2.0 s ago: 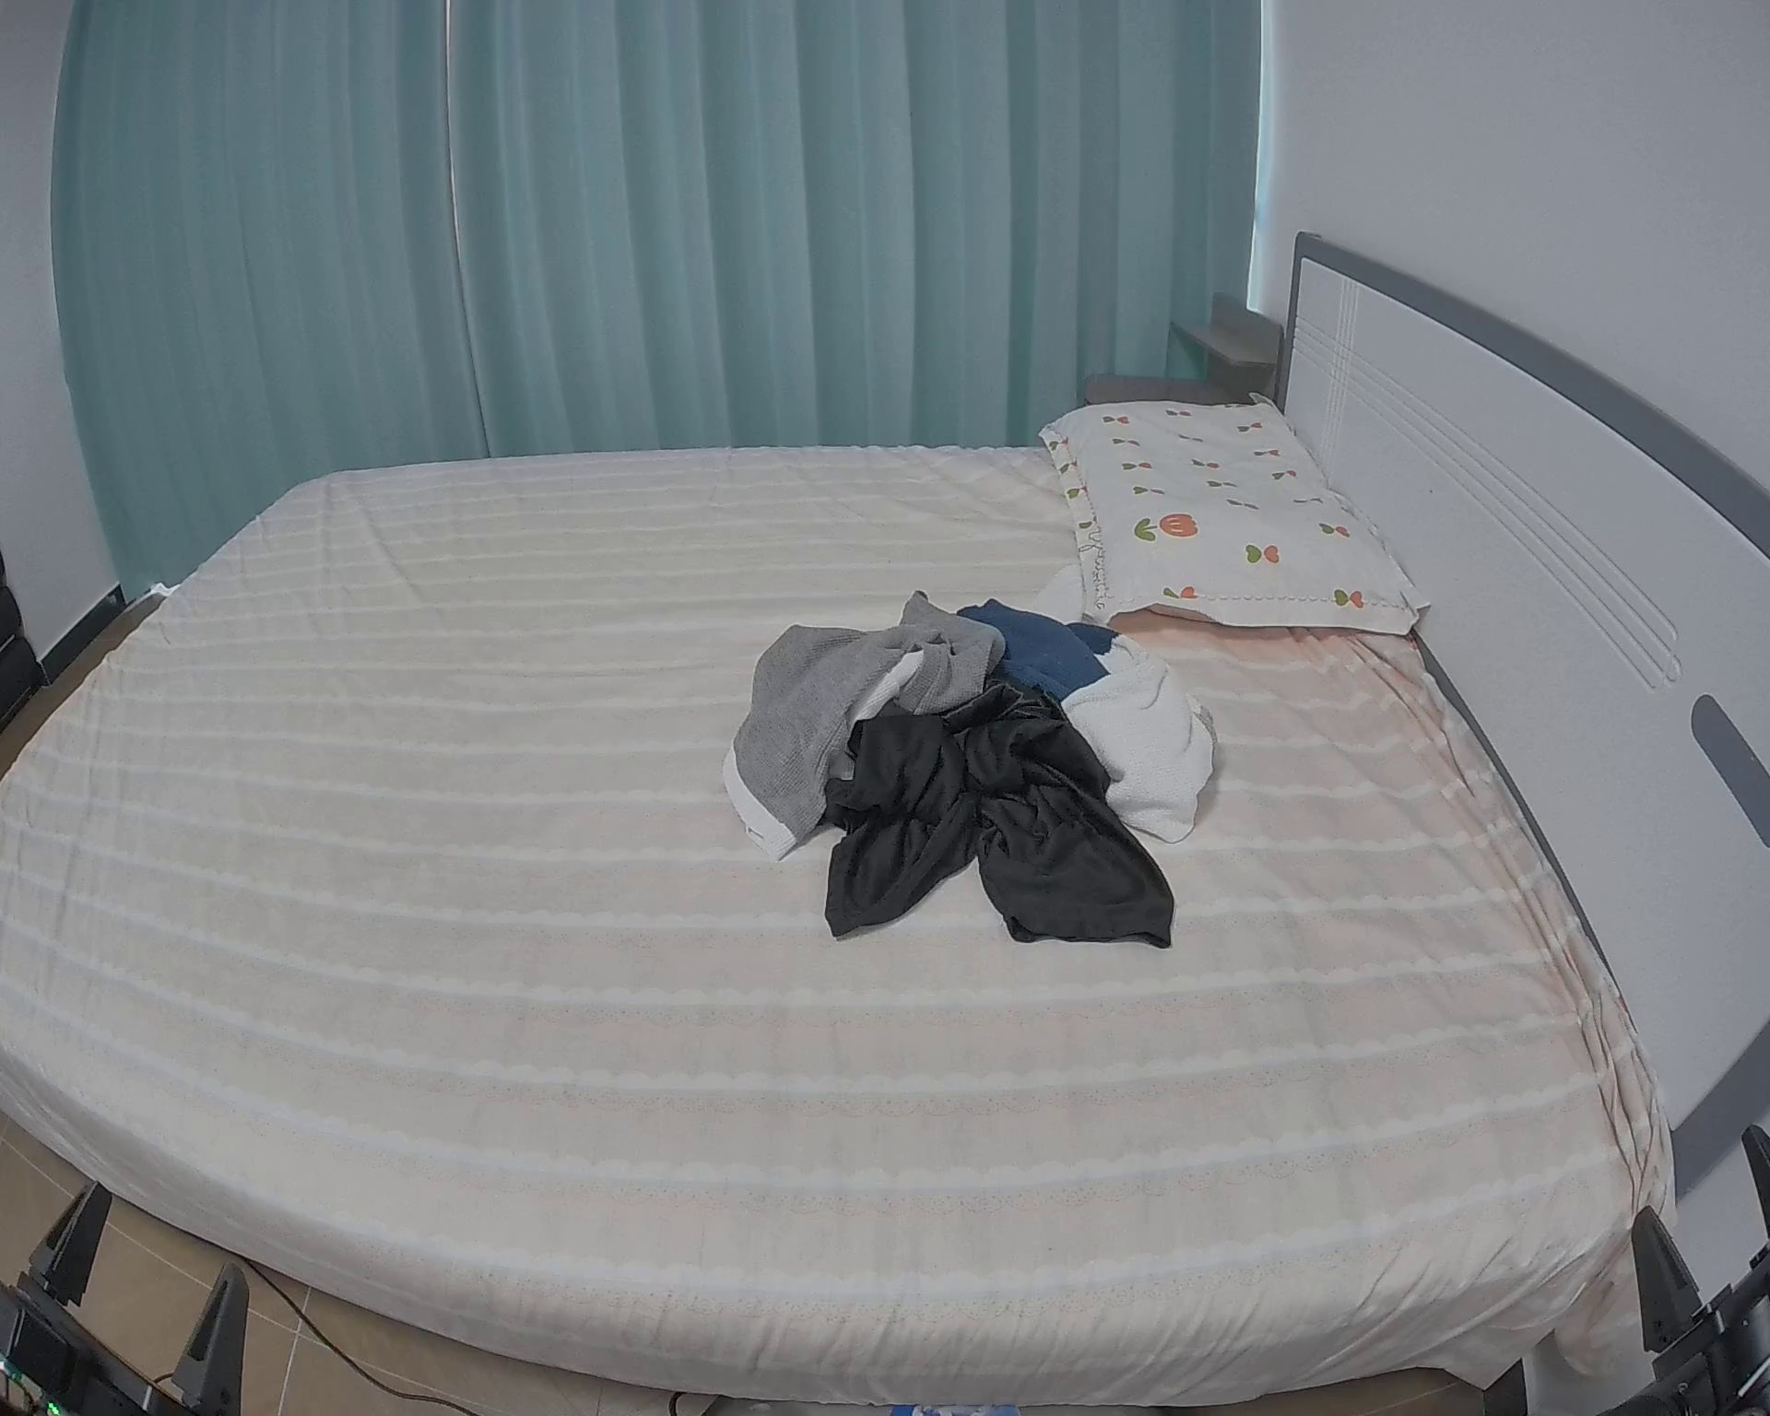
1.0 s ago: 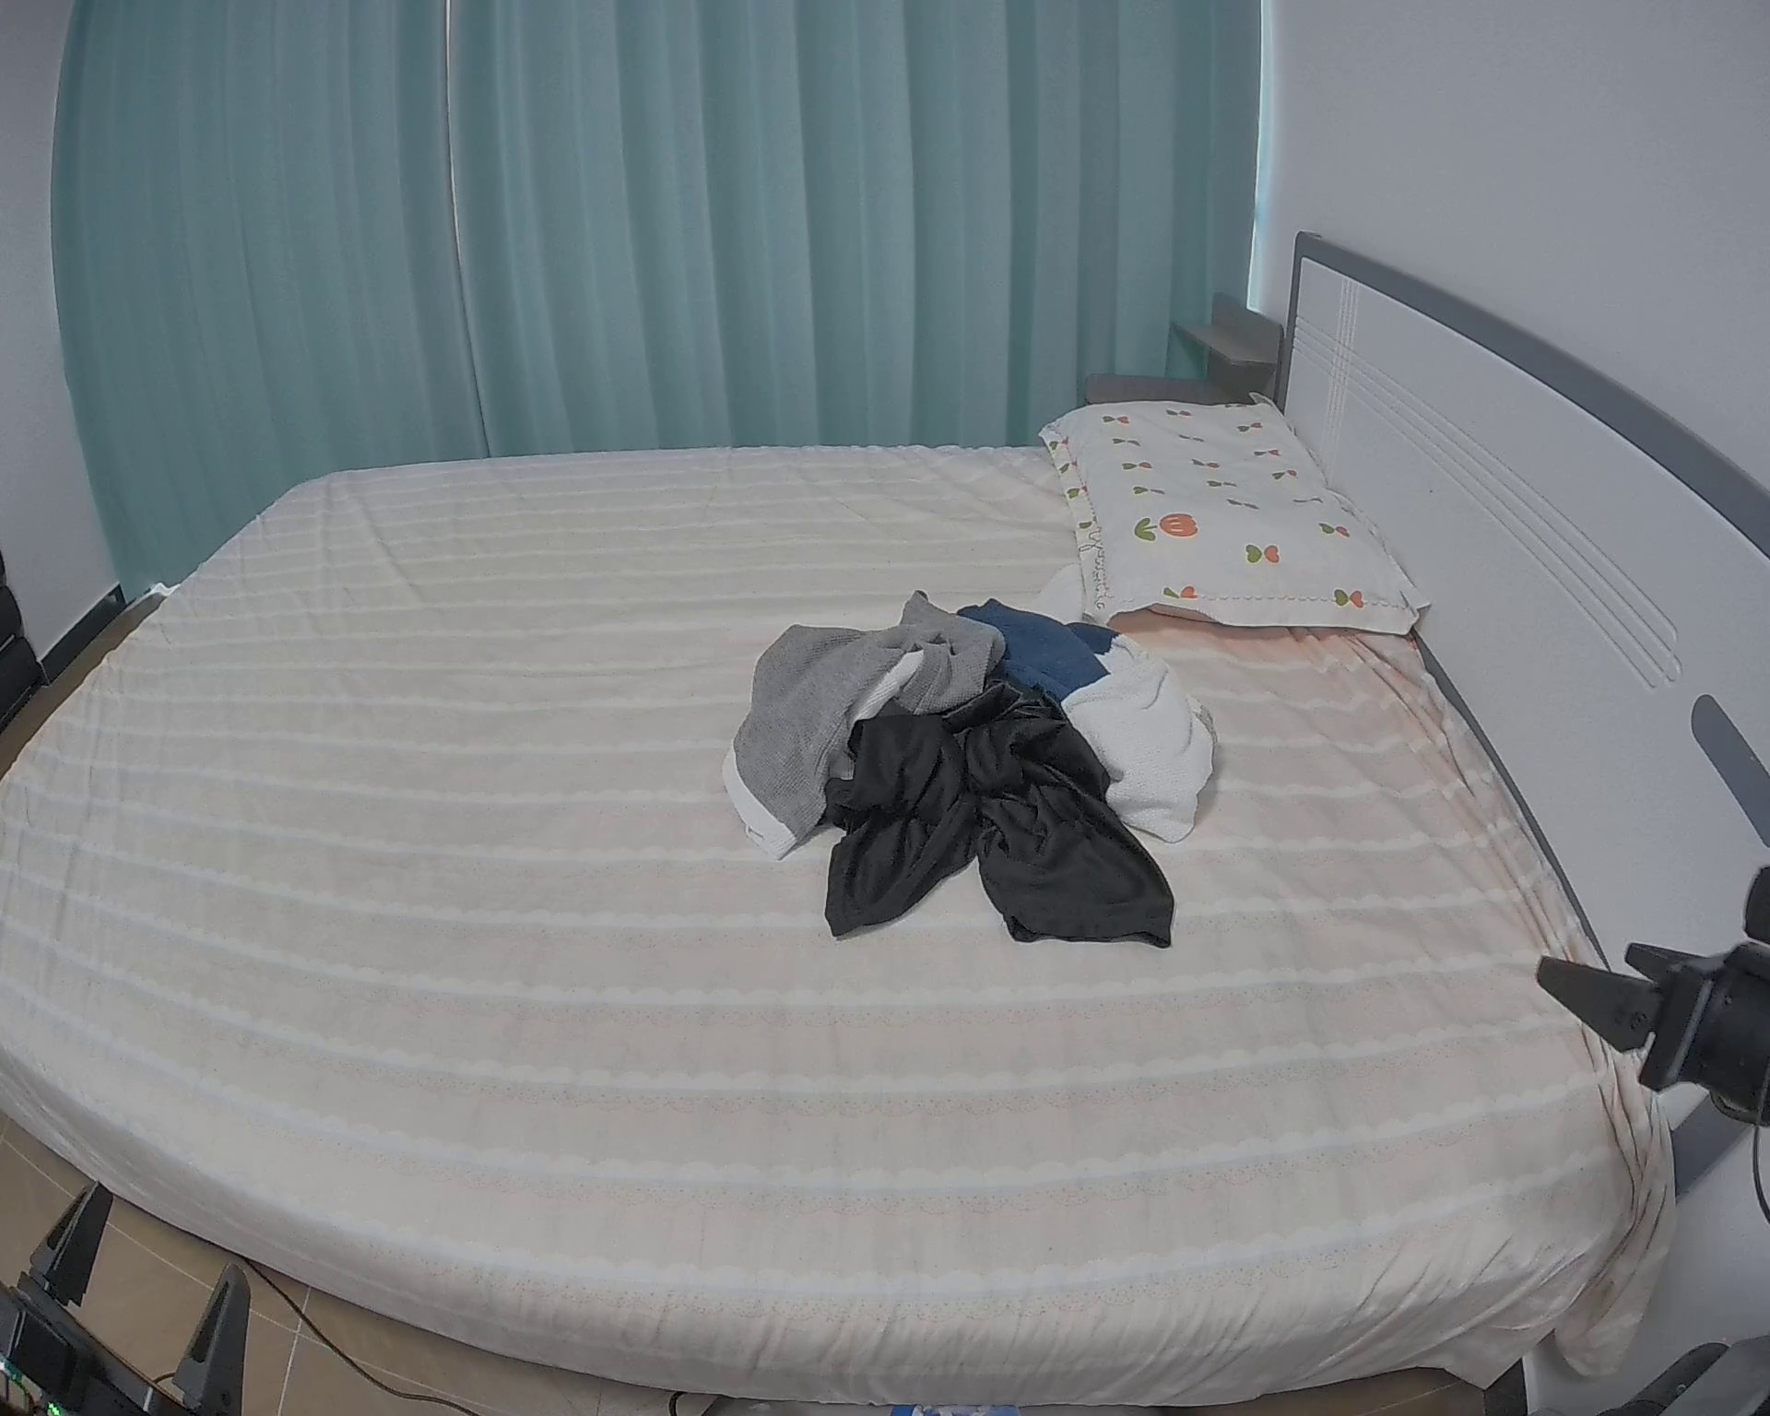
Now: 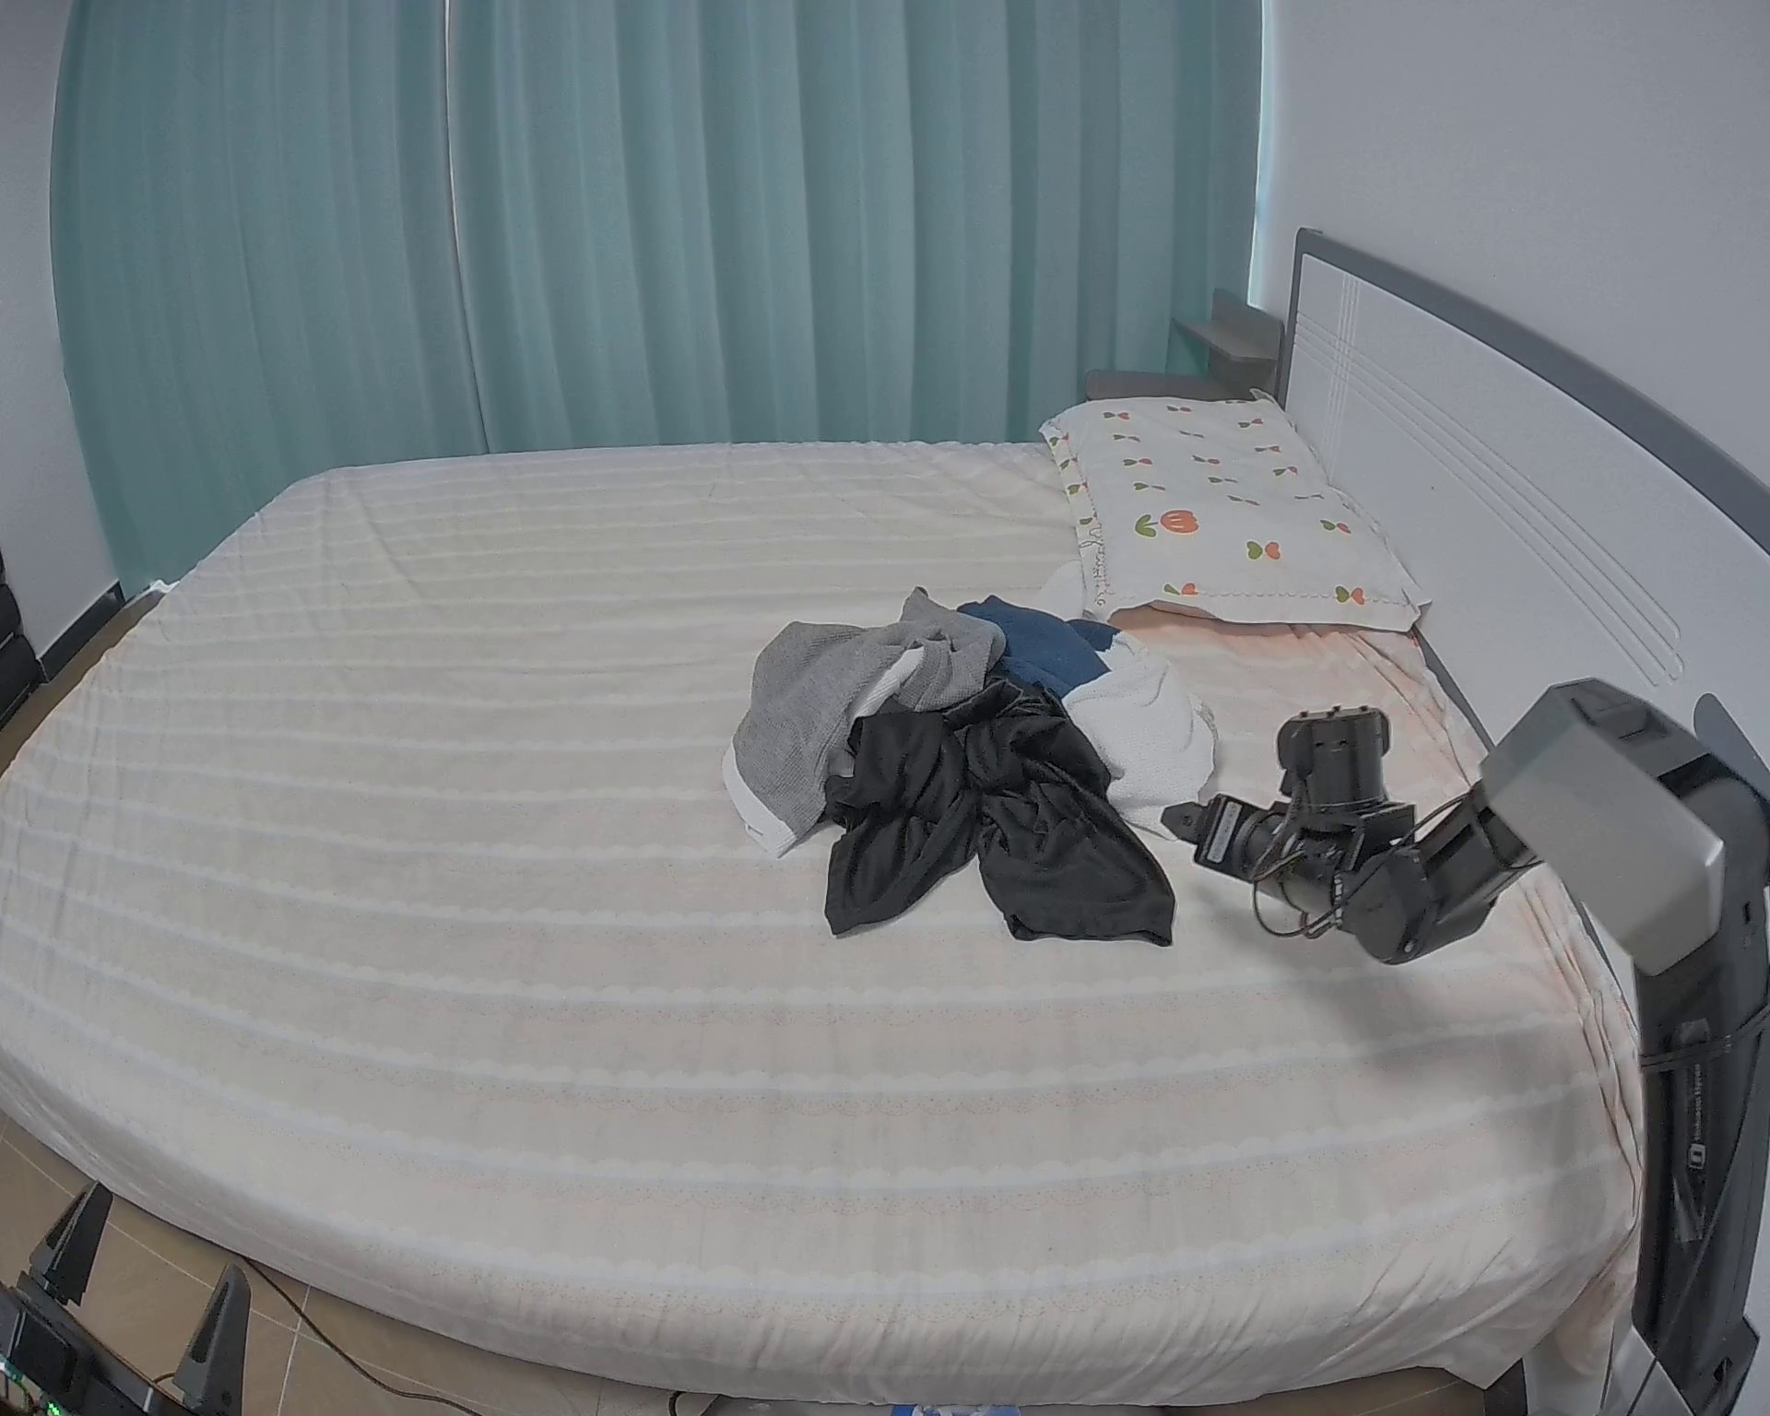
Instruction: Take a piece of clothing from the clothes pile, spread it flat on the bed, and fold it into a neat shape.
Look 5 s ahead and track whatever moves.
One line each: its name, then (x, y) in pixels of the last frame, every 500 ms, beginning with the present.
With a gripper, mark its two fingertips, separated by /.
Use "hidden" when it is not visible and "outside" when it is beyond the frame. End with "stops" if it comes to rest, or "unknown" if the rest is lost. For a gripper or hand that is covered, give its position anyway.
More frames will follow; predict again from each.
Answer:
black T-shirt: (990, 824) (990, 824) (990, 824) (994, 830) (1006, 853) (1037, 898) (1043, 920) (1044, 934) (1055, 938) (1066, 940) (1100, 942)
robot's left gripper: (104, 1187)/(233, 1267) (104, 1187)/(232, 1266) (105, 1188)/(232, 1266) (104, 1187)/(231, 1266) (102, 1185)/(233, 1267) outside/(96, 1153) (228, 974)/(351, 1064) (560, 960)/(711, 1010) (789, 952)/(942, 989) (835, 952)/(977, 983) (841, 933)/(975, 936)
robot's right gripper: (1174, 807)/(1270, 845) (1091, 855)/(1185, 887) (1084, 881)/(1113, 890) (1103, 890)/(1109, 893) (1145, 950)/(1151, 953) (1204, 928)/(1209, 930) (1181, 910)/(1184, 911) (1178, 922)/(1181, 923) (1195, 910)/(1198, 911) (1199, 902)/(1202, 903) (1258, 837)/(1258, 838)

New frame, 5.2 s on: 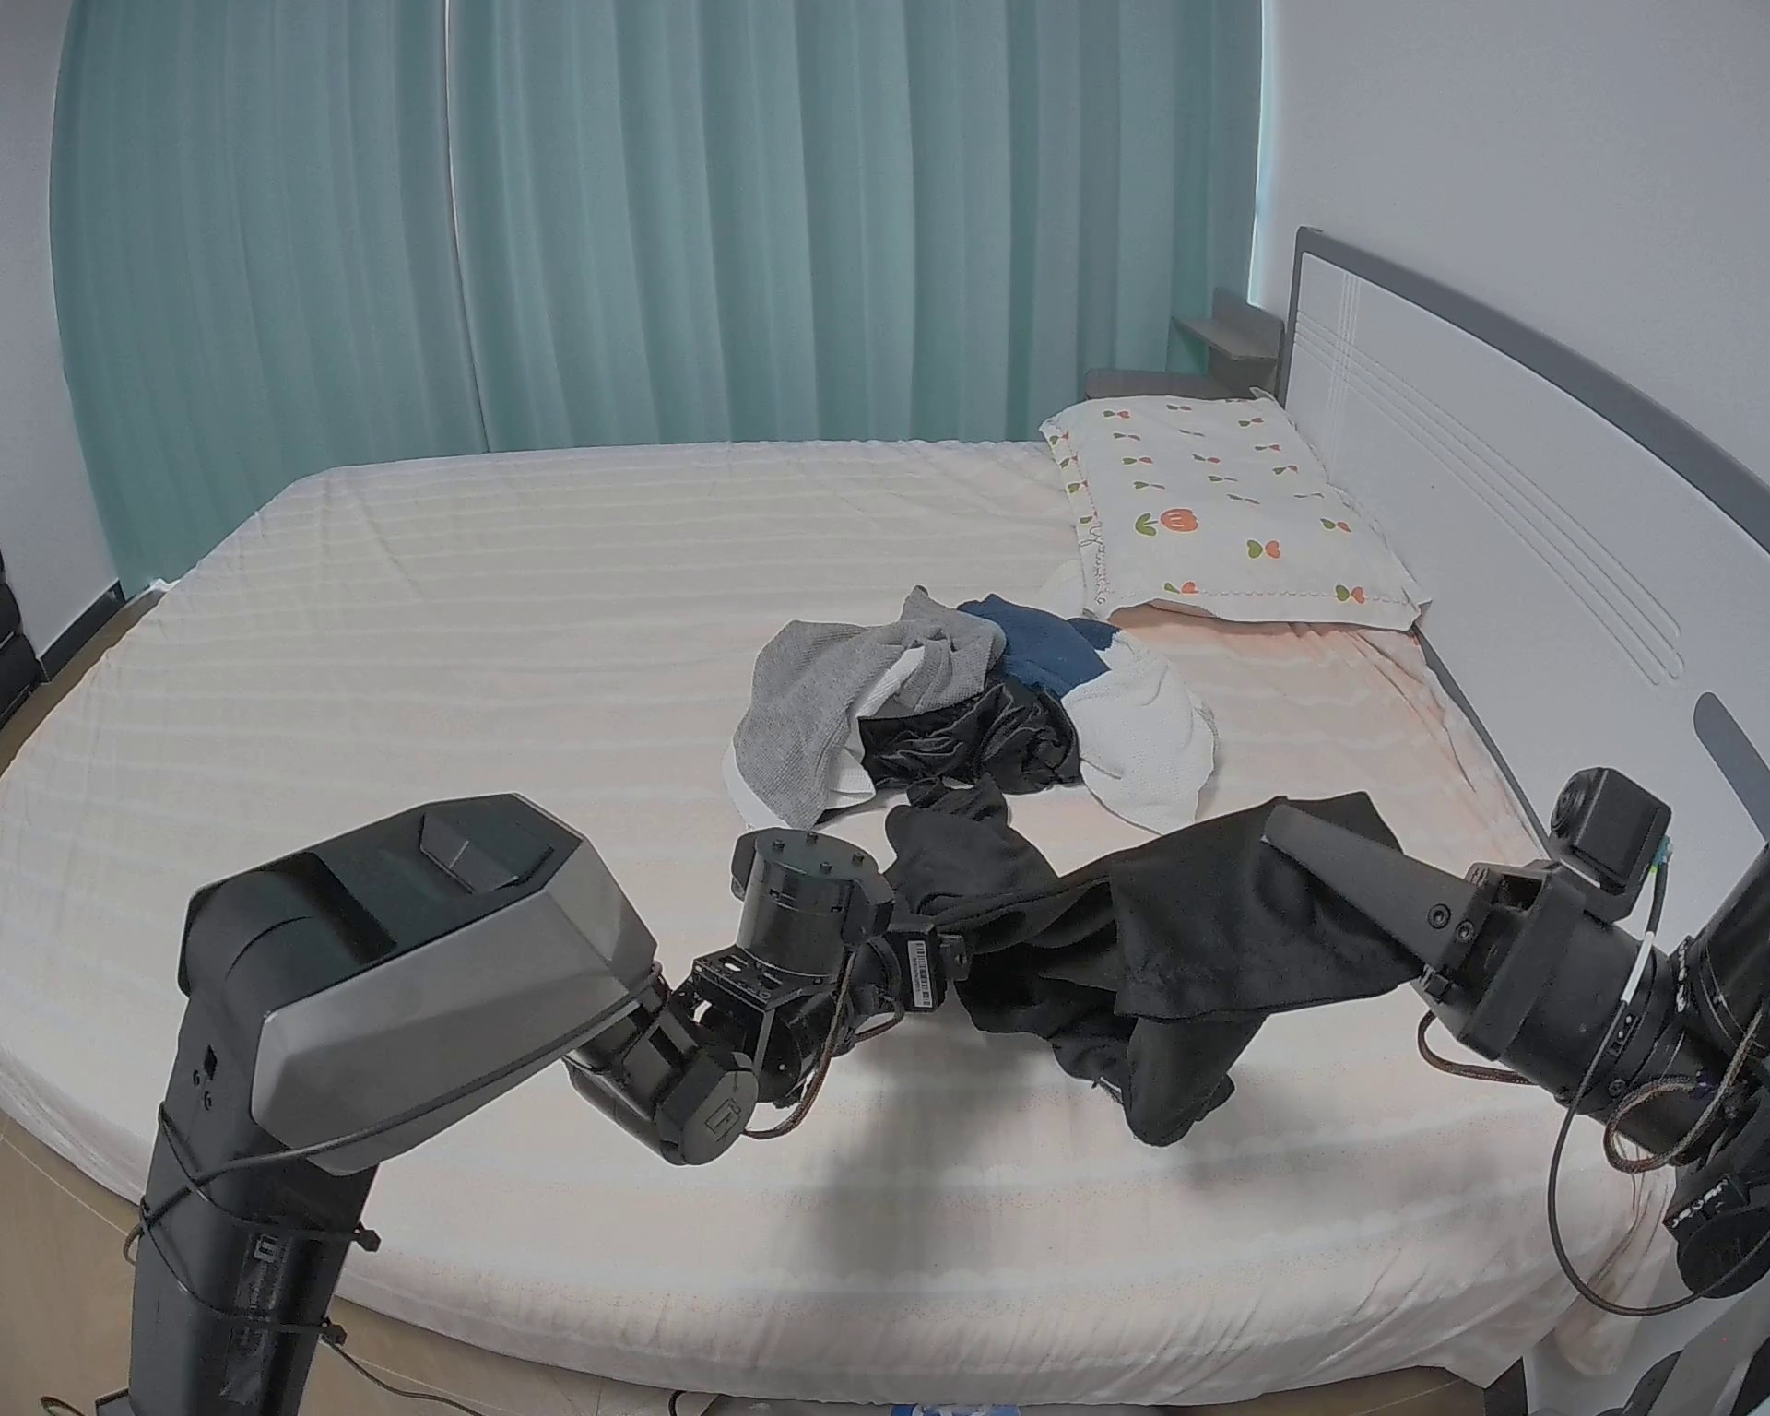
black T-shirt: (1120, 943) (1140, 941) (1123, 949) (1060, 975) (1002, 1017) (961, 1040) (937, 1026) (923, 1005) (926, 996) (955, 994) (985, 992)
robot's left gripper: (832, 926)/(962, 922) (805, 953)/(929, 946) (836, 951)/(844, 949) (753, 877)/(763, 873) (642, 885)/(651, 879) (639, 995)/(648, 990) (646, 1013)/(655, 1009) (651, 1013)/(660, 1009) (636, 984)/(645, 979) (613, 945)/(621, 940) (596, 927)/(604, 920)
robot's right gripper: (1293, 806)/(1292, 807) (1322, 774)/(1321, 775) (1317, 770)/(1317, 772) (1265, 805)/(1268, 808) (1287, 716)/(1293, 720) (1242, 824)/(1248, 827) (1248, 836)/(1254, 838) (1245, 840)/(1251, 843) (1241, 843)/(1247, 845) (1235, 841)/(1242, 843) (1237, 828)/(1243, 830)

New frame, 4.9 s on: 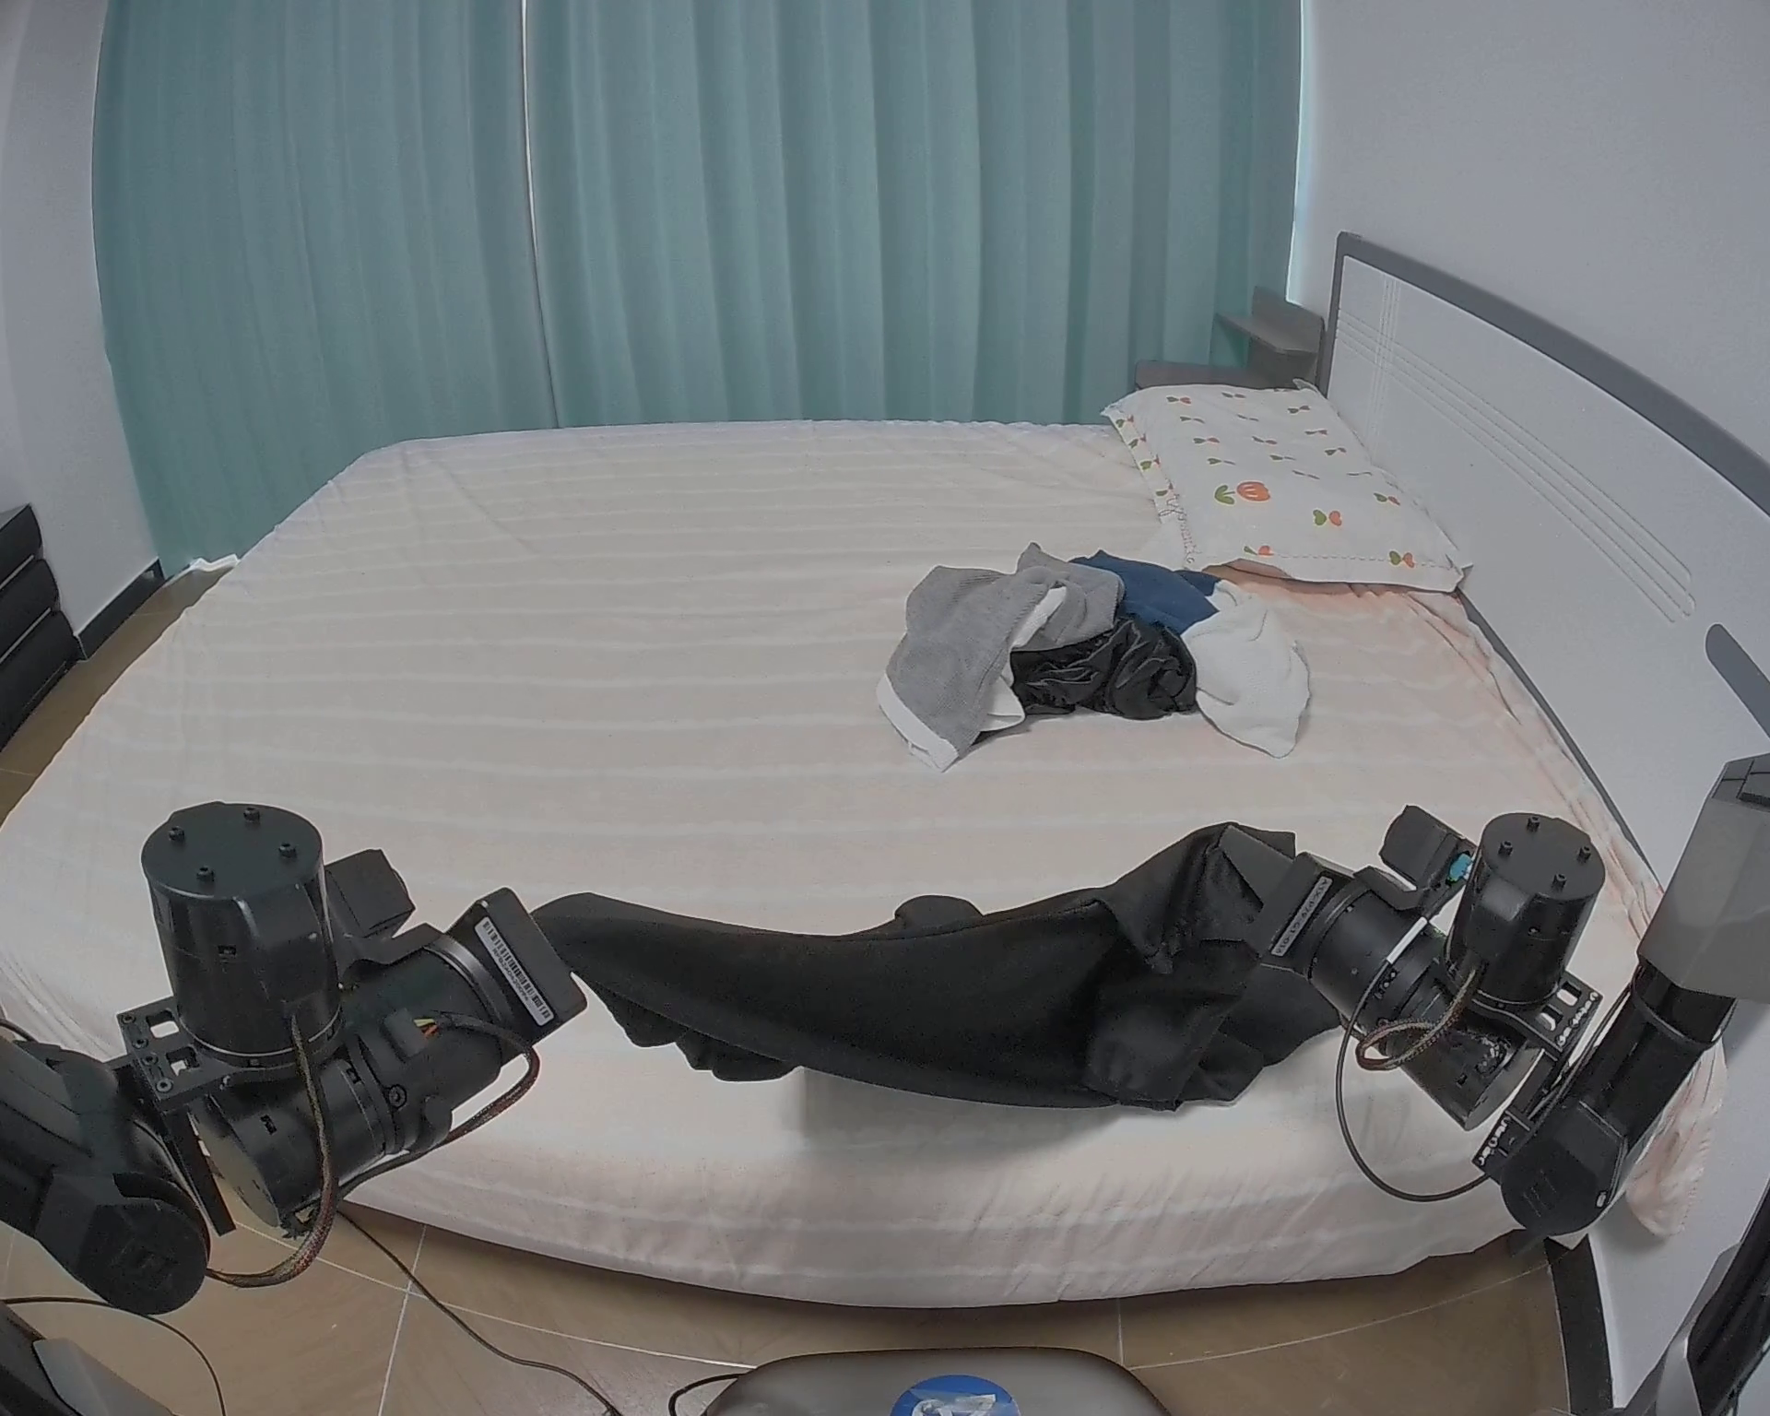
black T-shirt: (982, 990) (996, 998) (1004, 1007) (1011, 1014) (1018, 1022) (1018, 1032) (1007, 1000) (983, 936) (938, 822) (953, 823) (968, 824)
robot's left gripper: (597, 927)/(604, 920) (596, 929)/(604, 923) (598, 934)/(606, 928) (598, 937)/(606, 931) (601, 939)/(608, 933) (606, 945)/(614, 939) (612, 954)/(621, 948) (570, 845)/(577, 837) (471, 637)/(478, 625) (568, 582)/(576, 572) (618, 571)/(625, 563)
robot's right gripper: (1237, 829)/(1243, 832) (1237, 825)/(1243, 828) (1235, 825)/(1241, 828) (1234, 827)/(1240, 829) (1228, 832)/(1235, 834) (1227, 834)/(1233, 837) (1228, 841)/(1235, 843) (1334, 663)/(1339, 666) (1499, 365)/(1503, 373) (1459, 269)/(1465, 276) (1378, 376)/(1384, 381)

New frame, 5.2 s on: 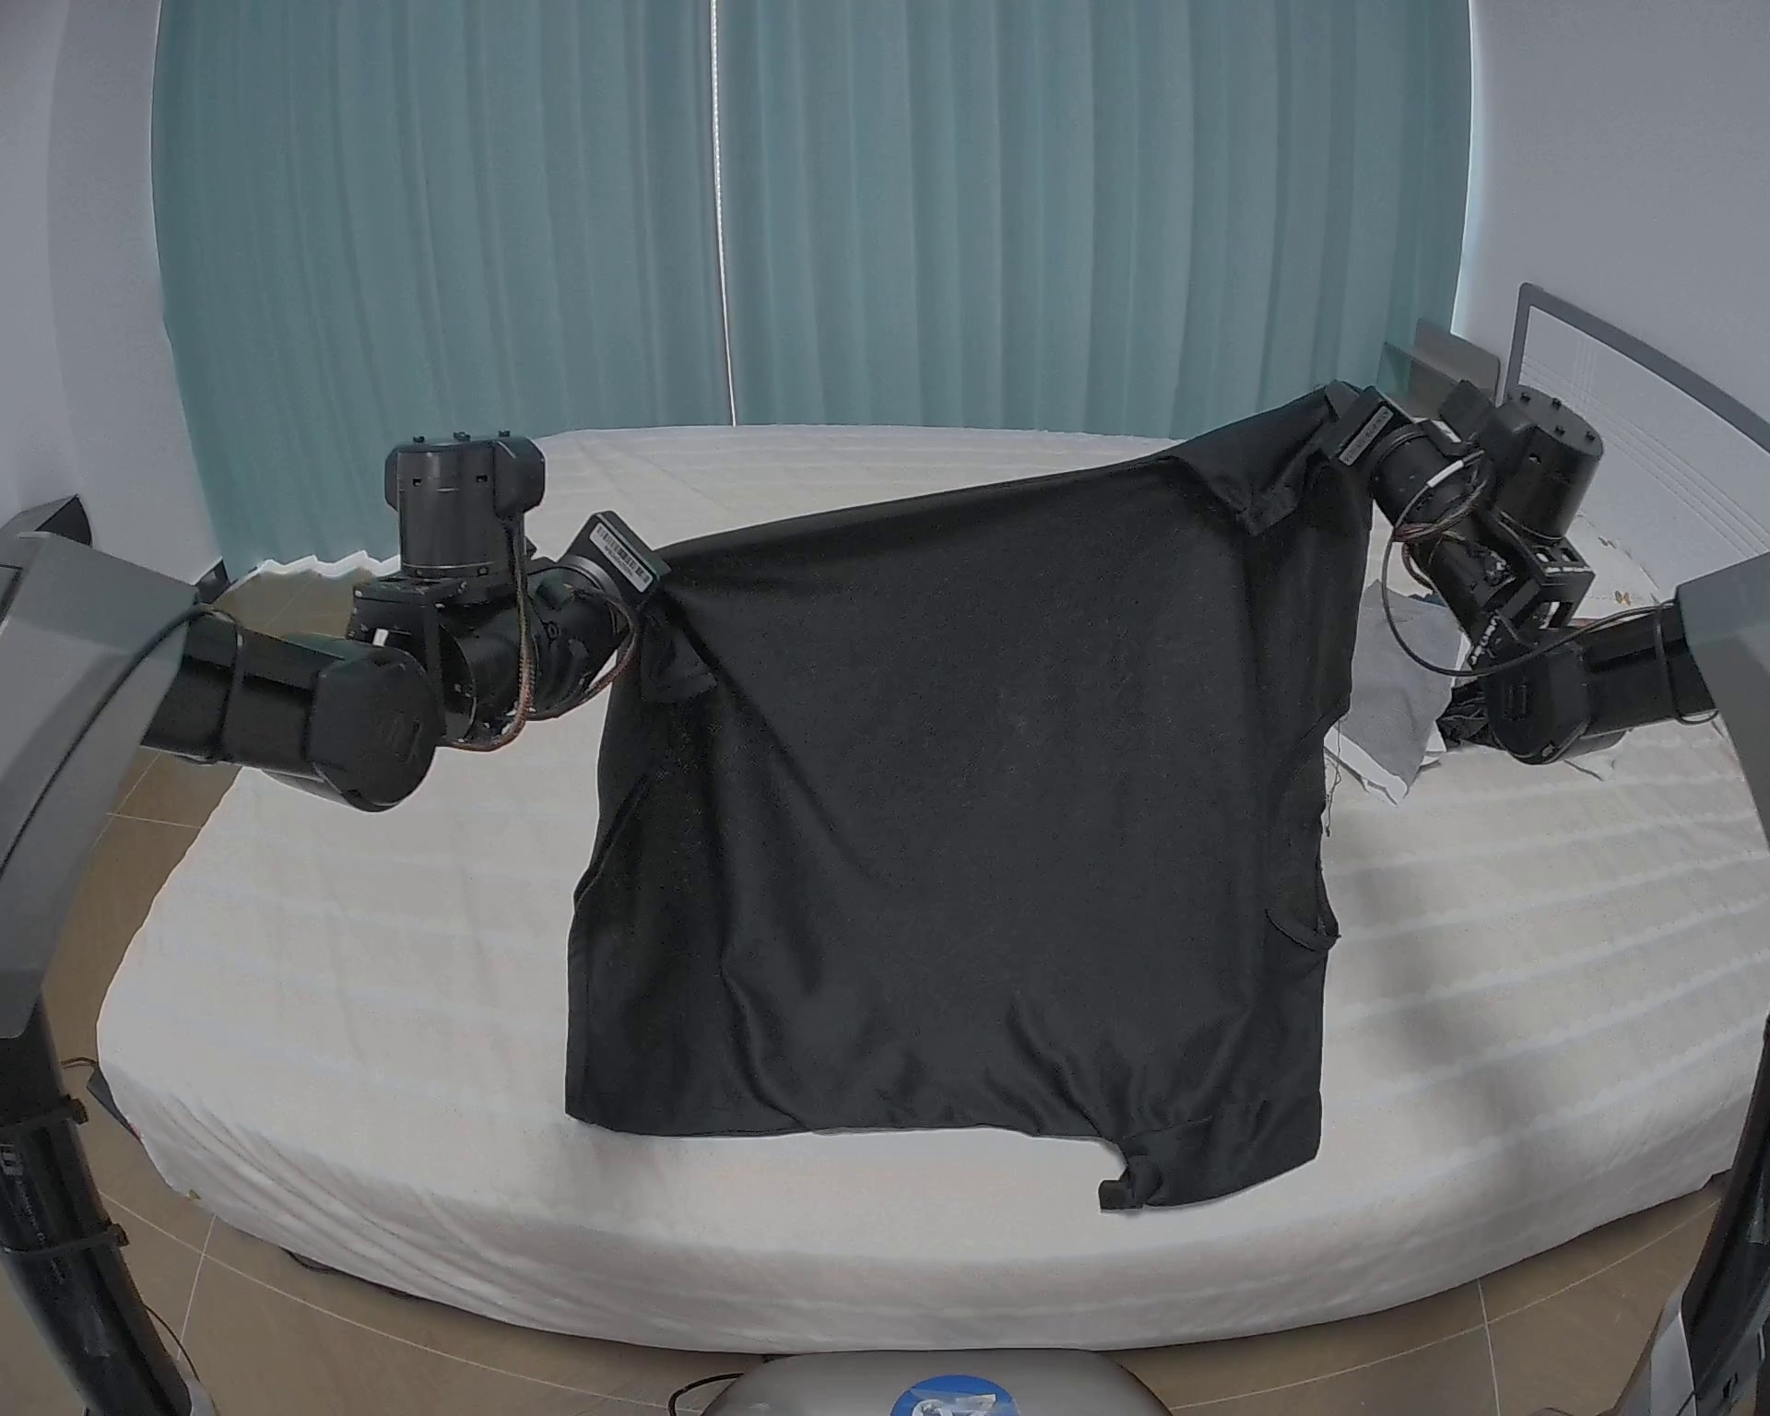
black T-shirt: (973, 824) (969, 901) (964, 979) (962, 1012) (962, 1012) (962, 1012) (961, 975) (960, 945) (960, 938) stops
robot's left gripper: (646, 592)/(652, 584) (687, 718)/(693, 712) (650, 789)/(731, 709) (600, 856)/(681, 788) (544, 873)/(620, 799) (548, 916)/(620, 825) (556, 1032)/(613, 921) (567, 1084)/(632, 986) (581, 1102)/(664, 1022) (589, 1089)/(670, 1020) (582, 1057)/(587, 1052)
robot's right gripper: (1349, 387)/(1354, 391) (1271, 546)/(1277, 549) (1197, 637)/(1280, 681) (1234, 740)/(1313, 779) (1274, 776)/(1350, 816) (1278, 868)/(1353, 904) (1305, 1046)/(1375, 1085) (1305, 1102)/(1372, 1144) (1305, 1093)/(1372, 1135) (1301, 1094)/(1369, 1135) (1288, 1089)/(1355, 1129)

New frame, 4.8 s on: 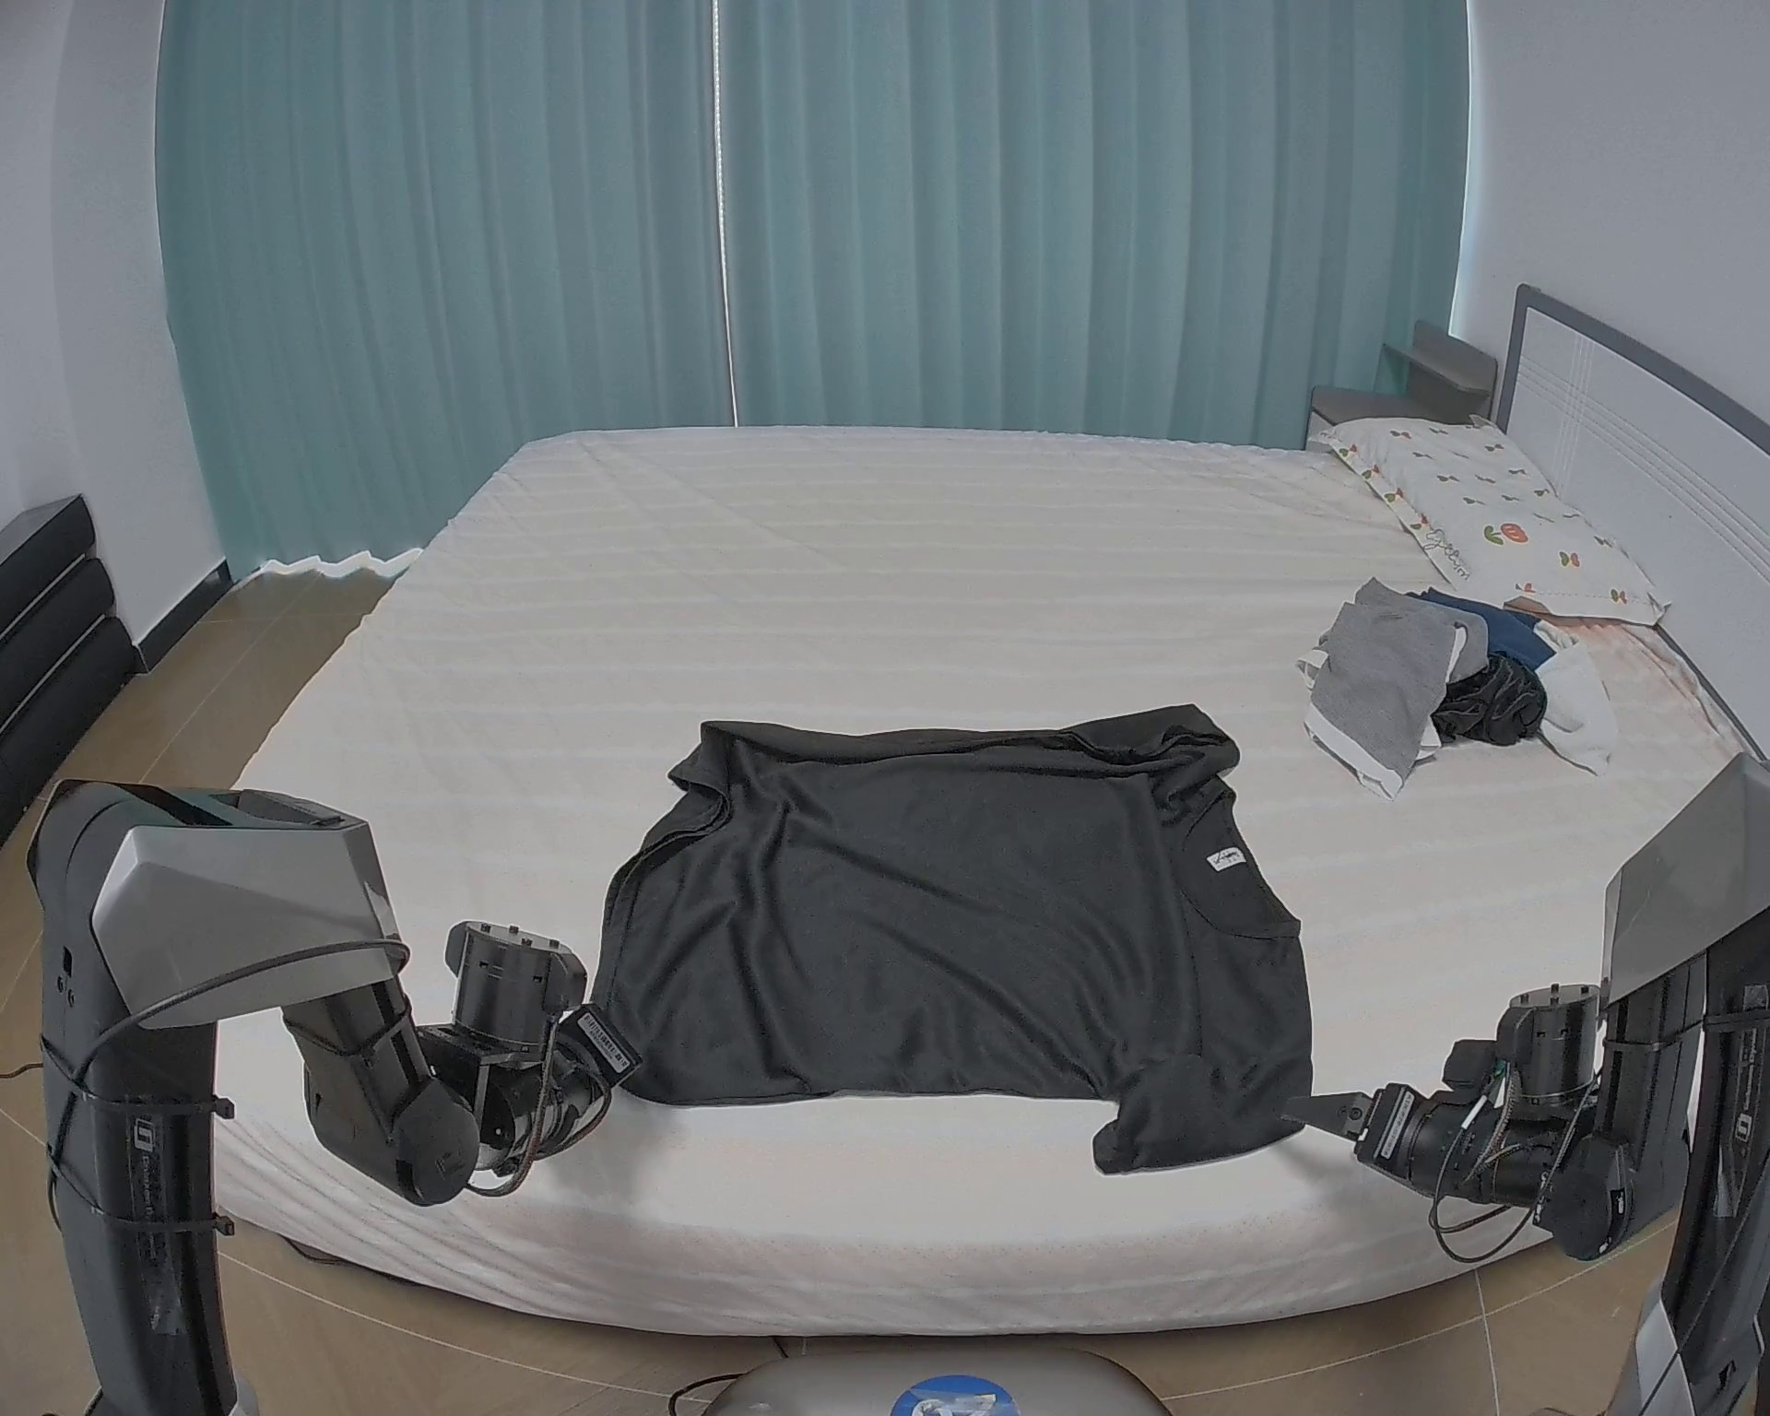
black T-shirt: (960, 926) (957, 925) (957, 924) (952, 917) (945, 907) (943, 893) (944, 891) (945, 892) (948, 895) (961, 904) (969, 914)
robot's left gripper: (599, 1060)/(604, 1055) (581, 1039)/(585, 1033) (563, 1028)/(566, 1022) (561, 1024)/(565, 1018) (552, 1012)/(555, 1007) (530, 974)/(533, 967) (530, 980)/(533, 975) (530, 983)/(533, 978) (531, 986)/(534, 981) (532, 996)/(535, 990) (546, 1005)/(549, 1000)
robot's right gripper: (1292, 1099)/(1361, 1139) (1277, 1061)/(1344, 1101) (1252, 1018)/(1320, 1057) (1291, 1007)/(1295, 1010) (1277, 893)/(1281, 896) (1234, 855)/(1241, 860) (1213, 851)/(1281, 896) (1198, 943)/(1270, 981) (1216, 999)/(1222, 1001) (1300, 1004)/(1304, 1006) (1329, 1073)/(1338, 1076)

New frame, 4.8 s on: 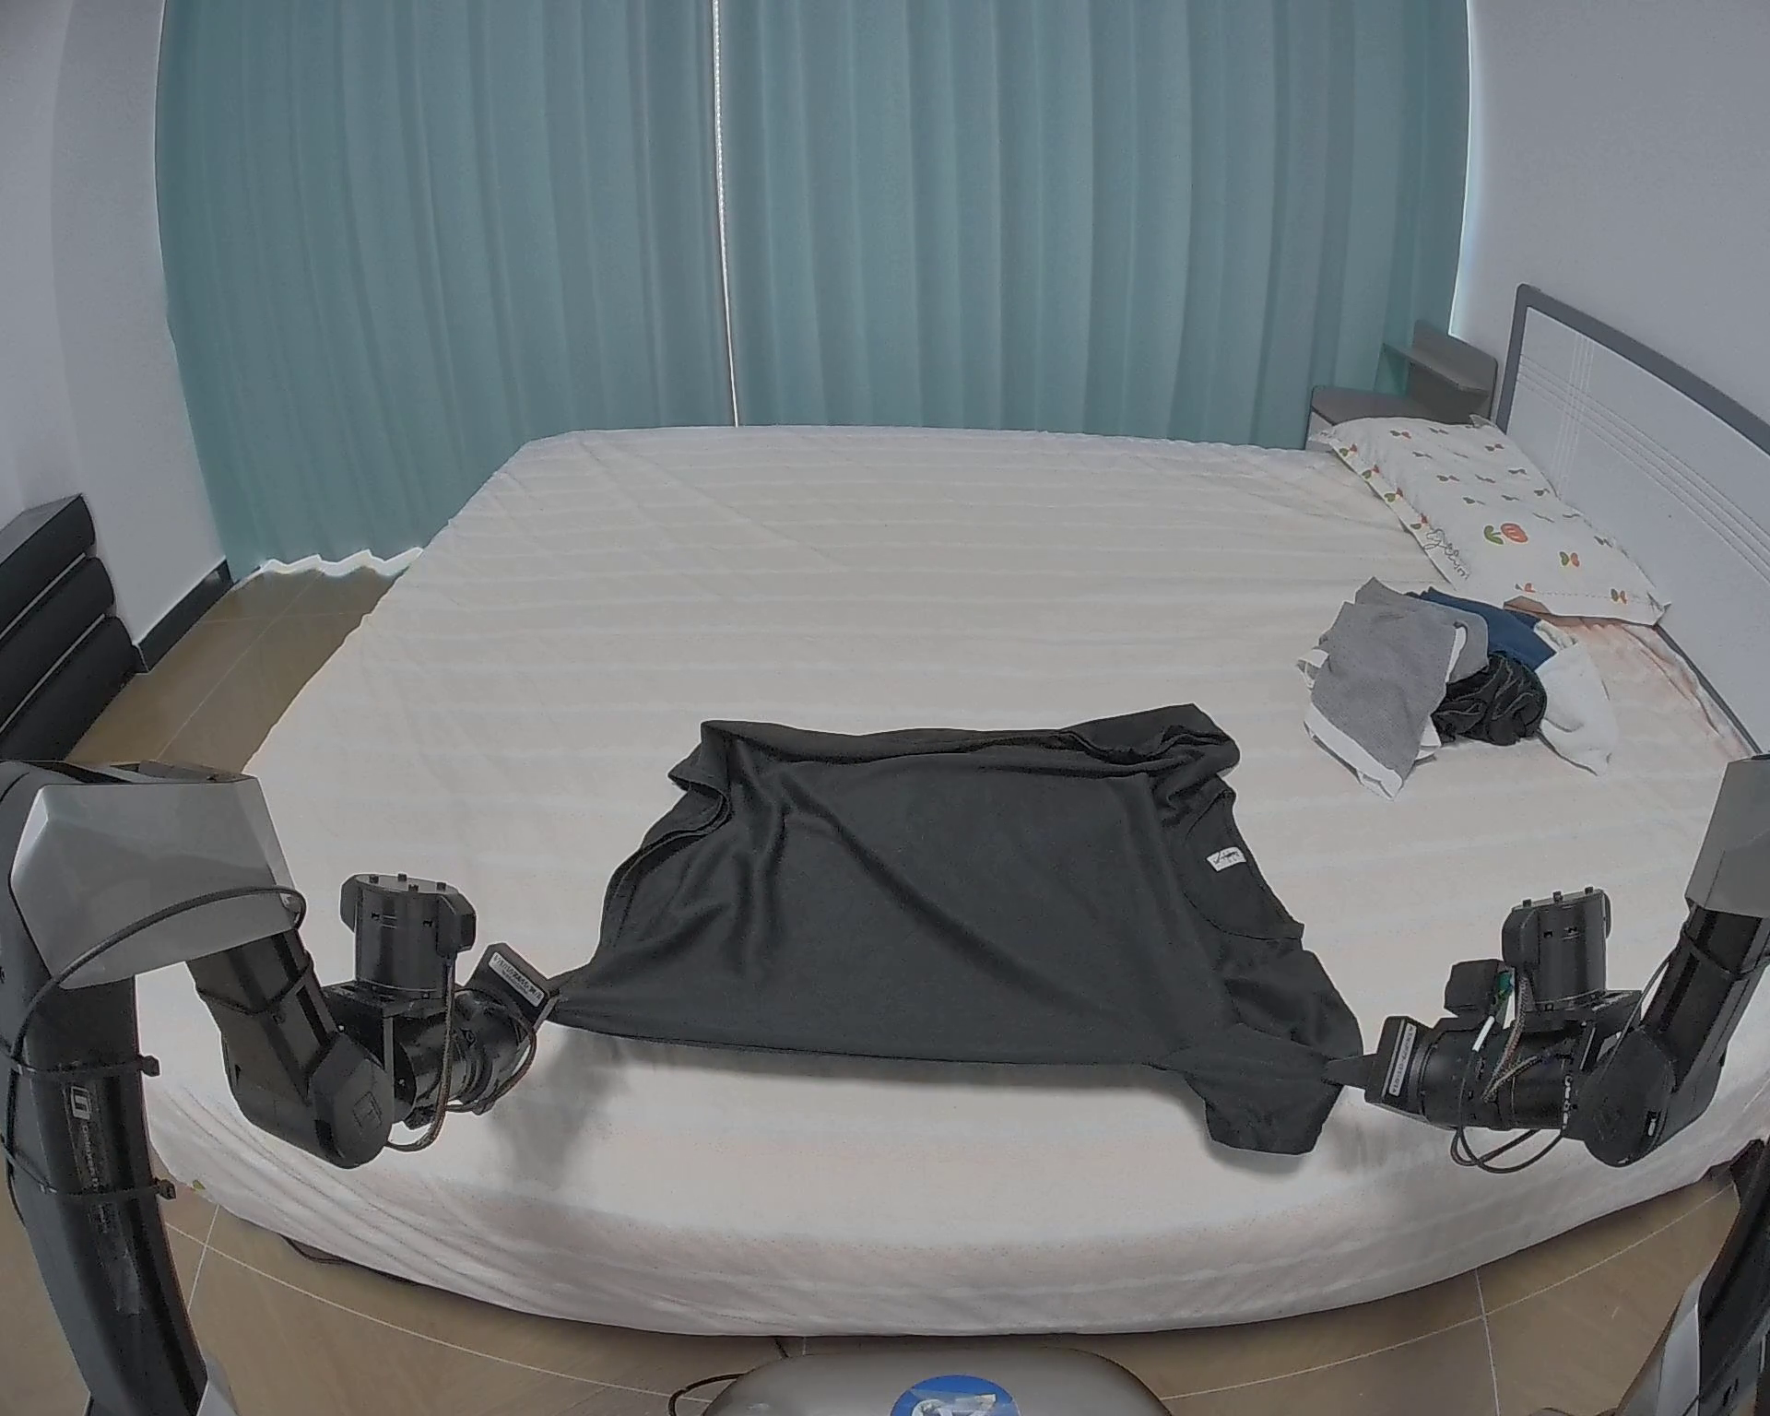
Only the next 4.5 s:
robot's right gripper: (1334, 1062)/(1338, 1063) (1293, 1047)/(1372, 1075) (1291, 1045)/(1345, 1066) (1325, 988)/(1329, 991) (1285, 1009)/(1360, 1037) (1302, 968)/(1307, 970) (1298, 910)/(1302, 912) (1271, 897)/(1341, 925) (1255, 1036)/(1323, 1058) (1266, 1079)/(1286, 1085)

